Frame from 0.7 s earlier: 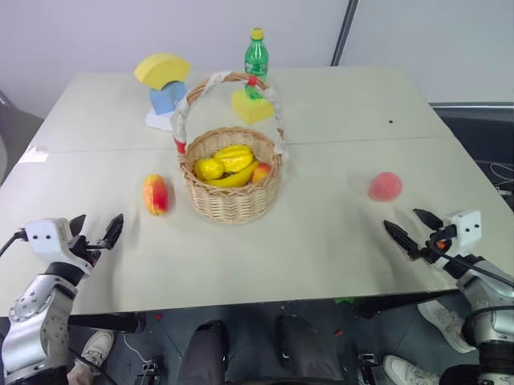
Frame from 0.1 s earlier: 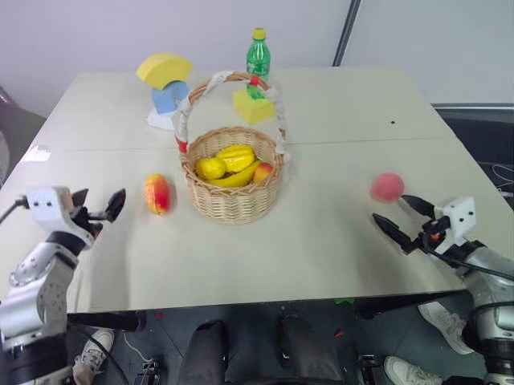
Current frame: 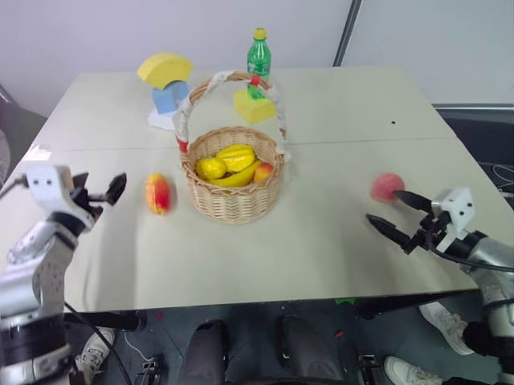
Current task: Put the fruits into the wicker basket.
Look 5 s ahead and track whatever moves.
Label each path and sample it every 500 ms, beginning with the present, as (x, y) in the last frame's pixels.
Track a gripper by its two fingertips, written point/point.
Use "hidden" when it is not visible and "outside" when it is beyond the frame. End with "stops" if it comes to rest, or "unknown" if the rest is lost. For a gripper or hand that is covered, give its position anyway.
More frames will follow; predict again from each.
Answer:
red-yellow mango: (157, 194) (157, 194) (151, 189) (118, 166) (184, 167) (246, 174) (246, 176) (246, 176) (246, 176) (246, 176) (269, 163)
pink peach: (387, 187) hidden hidden hidden hidden (387, 187) (340, 174) (281, 159) (247, 165) (226, 175) (239, 162)
wicker basket: (233, 156) (233, 156) (233, 156) (233, 156) (233, 156) (233, 156) (233, 156) (233, 156) (233, 156) (233, 156) (261, 138)
left gripper: (88, 172)/(125, 172) (121, 179)/(153, 181) (140, 181)/(168, 184) (106, 163)/(131, 166) (178, 153)/(205, 169) (245, 151)/(271, 176) (228, 168)/(252, 197) (195, 173)/(221, 199) (183, 174)/(210, 200) (188, 172)/(216, 197) (194, 169)/(222, 195)
right gripper: (365, 214)/(392, 191) (330, 221)/(348, 188) (302, 226)/(313, 185) (300, 222)/(312, 181) (332, 204)/(354, 177) (369, 184)/(403, 172) (327, 178)/(356, 164) (264, 166)/(290, 146) (244, 169)/(269, 141) (258, 153)/(282, 133) (296, 129)/(313, 121)

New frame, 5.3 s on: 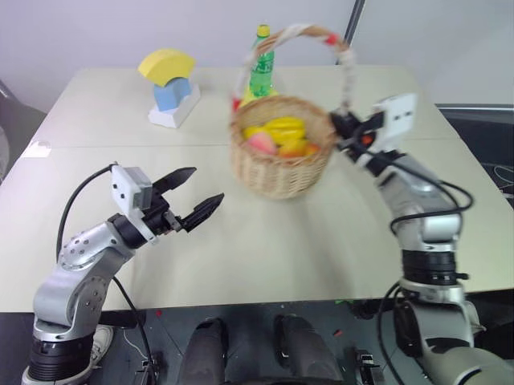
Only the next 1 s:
red-yellow mango: (293, 150) (370, 147) (373, 148)
pink peach: (262, 146) (341, 135) (345, 136)
wicker basket: (289, 120) (373, 121) (377, 123)
left gripper: (197, 168)/(224, 193) (206, 166)/(234, 190) (148, 188)/(177, 199)
right gripper: (331, 115)/(342, 112) (401, 116)/(411, 118) (402, 169)/(434, 160)

